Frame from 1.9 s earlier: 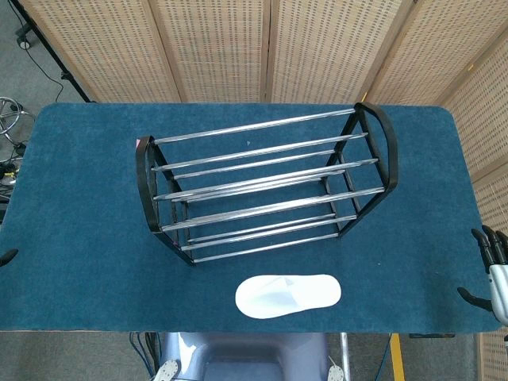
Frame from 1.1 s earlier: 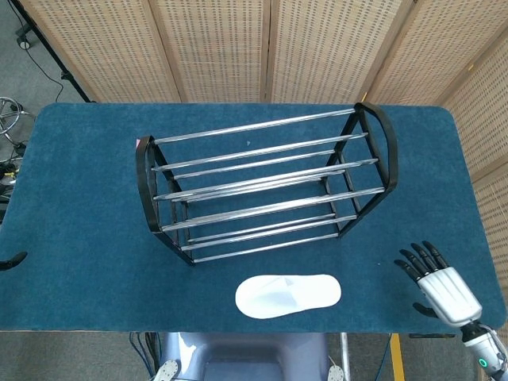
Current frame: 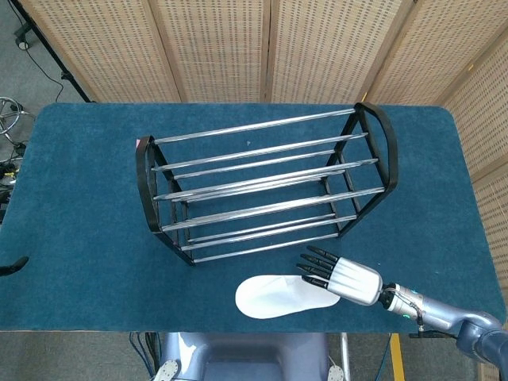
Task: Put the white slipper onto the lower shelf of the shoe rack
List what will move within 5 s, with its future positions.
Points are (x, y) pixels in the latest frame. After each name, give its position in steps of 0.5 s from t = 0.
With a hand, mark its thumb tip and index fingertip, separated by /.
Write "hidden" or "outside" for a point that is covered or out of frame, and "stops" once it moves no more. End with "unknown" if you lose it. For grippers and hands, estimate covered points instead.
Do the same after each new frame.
white slipper: (287, 295) (287, 295) (287, 295) (287, 295) (287, 295) (287, 295) (287, 295) (289, 295) (295, 292) (301, 287) (303, 283)
left robot hand: (28, 258)/(6, 196) (29, 259)/(10, 195) (31, 257)/(14, 194) (32, 257)/(16, 195) (32, 258)/(15, 195) (31, 258)/(13, 195) (31, 258)/(13, 195) (32, 258)/(15, 195) (33, 259)/(16, 196) stops
right robot hand: (324, 290)/(302, 278) (312, 287)/(291, 277) (302, 289)/(280, 283) (291, 292)/(271, 290) (288, 293)/(269, 291) (286, 296)/(271, 299) (284, 297)/(273, 301) (287, 294)/(278, 295) (295, 288)/(285, 285) (302, 282)/(292, 277) (304, 277)/(295, 271)

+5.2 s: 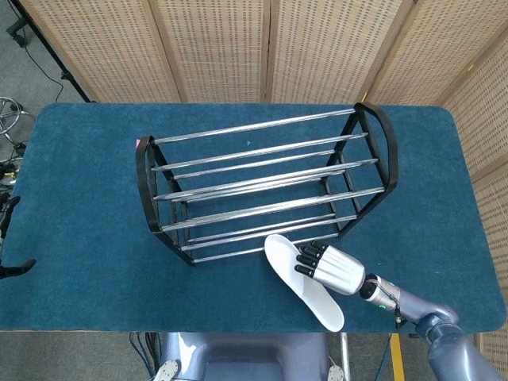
white slipper: (302, 280) (298, 272) (295, 267) (294, 258) (290, 251) (287, 244) (283, 237) (282, 229) (283, 226) (277, 223) (276, 222)
right robot hand: (304, 274)/(295, 268) (302, 265)/(292, 257) (299, 260)/(289, 252) (296, 251)/(287, 242) (293, 245)/(287, 235) (290, 238)/(283, 227) (286, 231)/(278, 220) (283, 222)/(279, 210) (284, 220)/(279, 207) (280, 216)/(273, 203) (279, 223)/(264, 204)

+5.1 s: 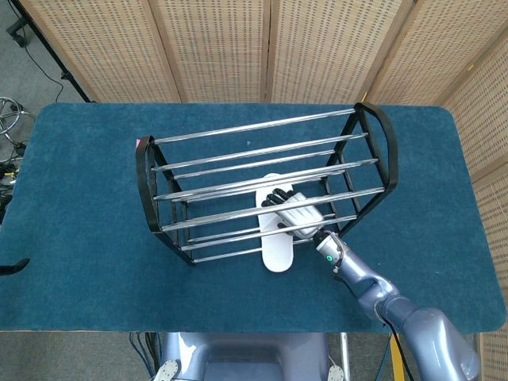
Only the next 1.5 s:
right robot hand: (279, 225)/(263, 204) (284, 239)/(268, 217) (300, 253)/(281, 232) (325, 271)/(307, 254)

